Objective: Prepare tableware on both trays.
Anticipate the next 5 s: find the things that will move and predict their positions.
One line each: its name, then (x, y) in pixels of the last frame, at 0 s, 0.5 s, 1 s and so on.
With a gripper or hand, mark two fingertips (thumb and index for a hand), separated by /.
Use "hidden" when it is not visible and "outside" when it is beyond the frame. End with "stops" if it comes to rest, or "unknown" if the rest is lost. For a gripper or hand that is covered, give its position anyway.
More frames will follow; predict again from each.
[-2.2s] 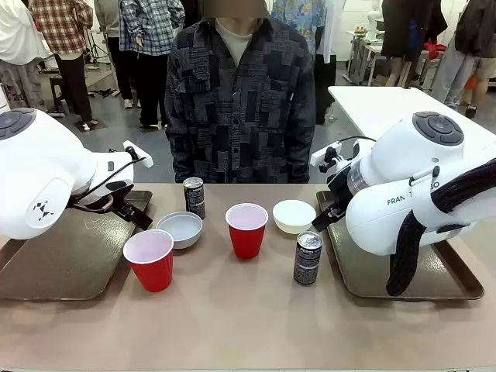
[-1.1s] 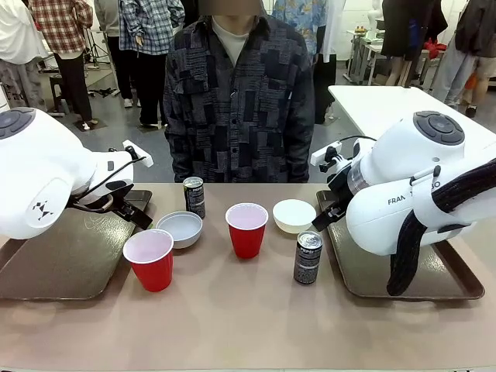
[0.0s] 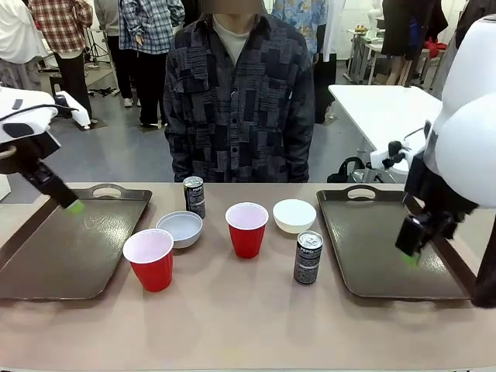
red plastic cup: (246, 229) (246, 229) (246, 229) (246, 229) (246, 229) (246, 229) (246, 229) (246, 229) (246, 229) (246, 228) (262, 204)
hand on the right: outside outside outside outside outside outside (288, 179)/(293, 188) (259, 162)/(261, 172) (245, 195)/(264, 212) (237, 213)/(266, 234) (247, 193)/(279, 211)
robot's left gripper: (76, 211)/(51, 189) (63, 218)/(38, 194) (23, 185)/(6, 185) outside outside outside outside stops
robot's right gripper: (445, 238)/(410, 262) (451, 246)/(414, 272) outside/(489, 244) outside outside outside outside outside stops

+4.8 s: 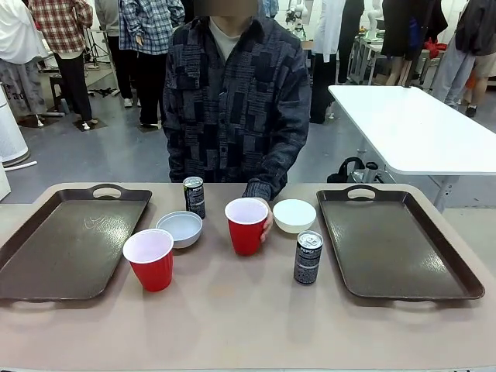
red plastic cup: (246, 226) (284, 172) (270, 130) (257, 88) (320, 134) (385, 181) (393, 197) stops
pale grey bowl: (179, 230) (179, 230) (179, 230) (179, 230) (179, 230) (179, 230) (179, 230) (179, 230) (179, 230) (181, 229) (177, 198)
hand on the right: (236, 211)/(265, 230) (265, 167)/(301, 181) (252, 137)/(274, 146) (239, 107)/(248, 111) (306, 134)/(327, 151) (363, 176)/(397, 181) (371, 195)/(400, 194) (331, 186)/(343, 188) outside outside outside
robot's left gripper: outside outside (74, 161)/(41, 172) (145, 196)/(114, 197) (156, 210)/(127, 206) (156, 206)/(126, 202) (181, 225)/(152, 218) (175, 228)/(157, 223) (169, 225)/(161, 223) (164, 221)/(163, 220) (158, 190)/(156, 190)

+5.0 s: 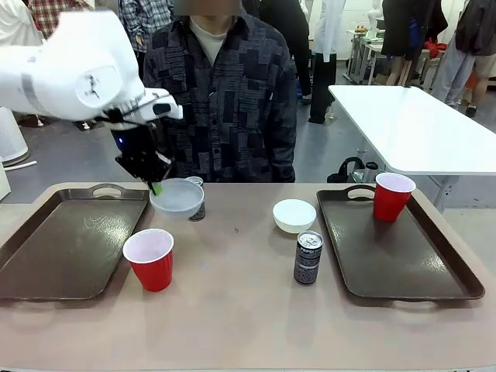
black Pepsi can: (195, 198) (195, 198) (195, 198) (194, 196) (191, 190) (137, 186) (88, 195) (87, 203) stops
pale grey bowl: (177, 198) (130, 195) (83, 191) (53, 196) (49, 215) (53, 232) (38, 239) (47, 237) (80, 246) (81, 251) (81, 251)
hand on the left: outside outside outside (206, 193)/(194, 201) (205, 188)/(193, 196) (151, 188)/(132, 192) (102, 198)/(77, 201) (103, 203)/(74, 205) (99, 181)/(95, 179) outside outside
robot's left gripper: (158, 190)/(156, 190) (141, 183)/(140, 183) (70, 178)/(69, 178) (21, 189)/(20, 189) (28, 212)/(27, 212) (42, 230)/(40, 230) (18, 235)/(17, 235) (26, 234)/(24, 233) (60, 240)/(58, 239) (73, 248)/(50, 245) (70, 249)/(50, 247)

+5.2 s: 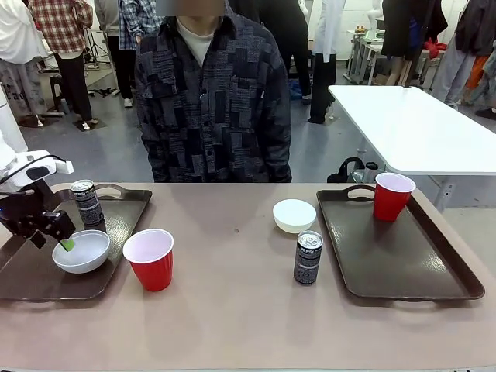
black Pepsi can: (308, 257) (308, 257) (308, 257) (308, 257) (308, 257) (308, 257) (308, 257) (303, 254) (266, 196) (228, 92) (234, 82)
hand on the right: outside outside outside outside (266, 165)/(266, 177) (270, 188)/(277, 196) (283, 232)/(301, 241) (286, 252)/(311, 264) (262, 187)/(263, 205) (238, 82)/(211, 95) (246, 80)/(220, 85)
robot's left gripper: (71, 249)/(44, 246) (69, 243)/(37, 241) (69, 239)/(36, 236) (75, 230)/(47, 230) (41, 196)/(41, 212) outside/(0, 195) outside/(6, 179) (5, 137)/(12, 171) (13, 124)/(14, 156) stops
robot's right gripper: outside outside outside outside outside outside outside/(492, 169) outside/(472, 165) (433, 168)/(394, 159) (395, 174)/(361, 173) (366, 168)/(332, 167)

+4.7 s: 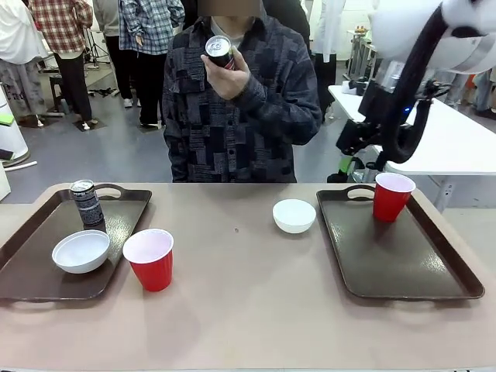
black Pepsi can: (222, 57) (243, 99) (321, 178) (358, 210) stops
hand on the left: outside outside outside outside outside outside outside outside outside (186, 167)/(184, 174) (175, 187)/(163, 202)
hand on the right: (234, 49)/(203, 57) (253, 100)/(231, 104) (308, 174)/(323, 176) (346, 212)/(367, 208) (305, 166)/(312, 164) outside outside outside outside outside outside
robot's right gripper: (376, 170)/(342, 170) (369, 168)/(334, 167) (397, 188)/(363, 185) (412, 207)/(379, 202) (403, 207)/(370, 202) (373, 188)/(337, 184) (346, 178)/(310, 178) (344, 176)/(309, 176) (332, 181)/(298, 181) (327, 198)/(294, 198) (325, 205)/(294, 206)

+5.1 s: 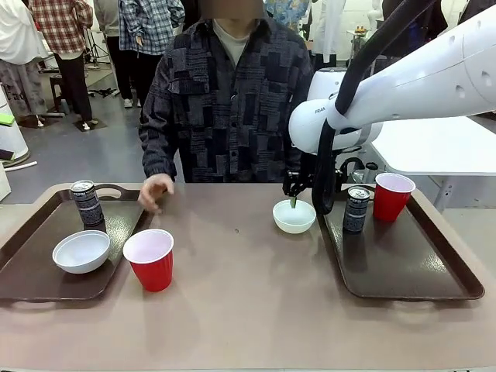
red plastic cup: (150, 259) (150, 259) (150, 259) (182, 174) (207, 95) (181, 113) (142, 156) (120, 190) (119, 197) stops
white bowl: (295, 216) (295, 216) (292, 217) (287, 214) (304, 204) (339, 209) (380, 218) (399, 222) (393, 227) (388, 245) (388, 247)
hand on the left: (172, 192)/(158, 209) (178, 239)/(122, 248) (177, 253)/(124, 260) (195, 164)/(190, 203) (191, 100)/(219, 114) (174, 116)/(183, 128) (154, 152)/(131, 167) (140, 185)/(102, 191) (146, 188)/(118, 186) (177, 184)/(168, 191) outside
robot's right gripper: (324, 205)/(295, 206) (318, 210)/(297, 211) (310, 213)/(300, 214) (307, 213)/(305, 213) (325, 202)/(323, 203) (350, 208)/(348, 208) (399, 219)/(397, 219) (419, 217)/(417, 217) (413, 223)/(412, 224) (409, 242)/(403, 243) (425, 233)/(395, 237)

